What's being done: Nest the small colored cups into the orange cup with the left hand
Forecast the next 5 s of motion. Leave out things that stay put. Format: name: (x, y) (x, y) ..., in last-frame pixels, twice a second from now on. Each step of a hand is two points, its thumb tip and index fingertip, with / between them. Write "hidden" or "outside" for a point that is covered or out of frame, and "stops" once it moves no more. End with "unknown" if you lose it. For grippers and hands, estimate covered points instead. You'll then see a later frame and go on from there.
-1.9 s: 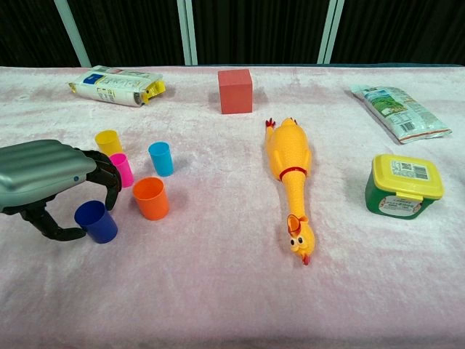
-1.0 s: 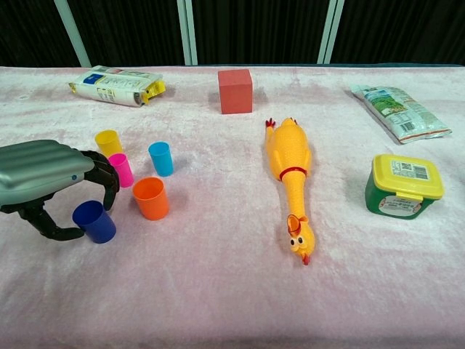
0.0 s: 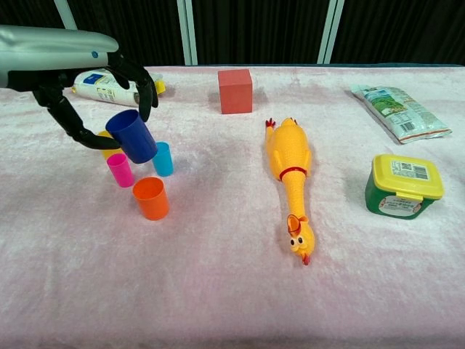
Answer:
dark blue cup: (132, 137) (142, 154) (145, 169) (145, 179) (151, 197) stops
yellow cup: (110, 146) (110, 146) (110, 146) (110, 146) (110, 146) (110, 146) (110, 146) (110, 146) (110, 146) (109, 145) (114, 132)
left robot hand: (119, 144)/(144, 120) (132, 160)/(154, 140) (136, 174)/(157, 156) (136, 184)/(156, 166) (139, 197)/(174, 156) (89, 113)/(121, 67) (55, 110)/(78, 75) (83, 137)/(101, 108) (97, 150)/(114, 129) (99, 149)/(112, 130) (101, 135)/(118, 117)

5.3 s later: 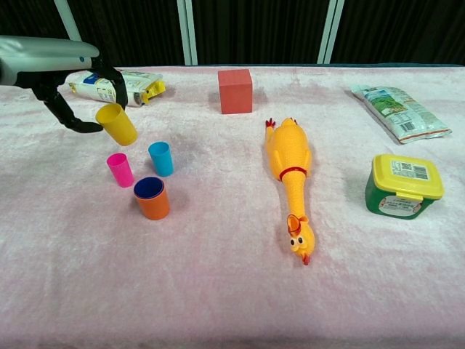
yellow cup: (117, 124) (126, 173) (139, 185) (144, 195) stops
light blue cup: (161, 159) (161, 159) (161, 159) (161, 159) (161, 159) (161, 159) (161, 159) (161, 159) (164, 147) (137, 153) (135, 167)
left robot hand: (102, 127)/(121, 109) (110, 174)/(134, 158) (121, 184)/(148, 163) (119, 188)/(153, 162) (121, 166)/(156, 126) (139, 143)/(161, 113) (151, 154)/(167, 133) (154, 157)/(166, 144) (156, 146)/(168, 133) (125, 152)/(144, 138) (121, 166)/(142, 152)

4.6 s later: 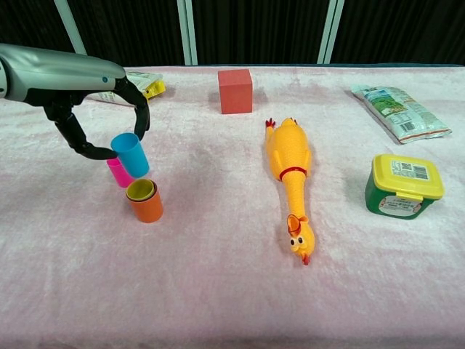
light blue cup: (130, 155) (136, 170) (141, 186) (143, 198) stops
pink cup: (121, 170) (121, 170) (121, 170) (121, 170) (121, 170) (121, 170) (119, 170) (121, 164) (128, 163) (130, 174) (140, 182)
left robot hand: (117, 154)/(137, 140) (123, 169)/(143, 155) (126, 182)/(151, 162) (114, 167)/(151, 130) (108, 161)/(137, 133) (112, 172)/(132, 154) (112, 173)/(126, 161) (113, 167)/(129, 156) (118, 166)/(136, 154) (120, 178)/(139, 166) (124, 187)/(151, 167)

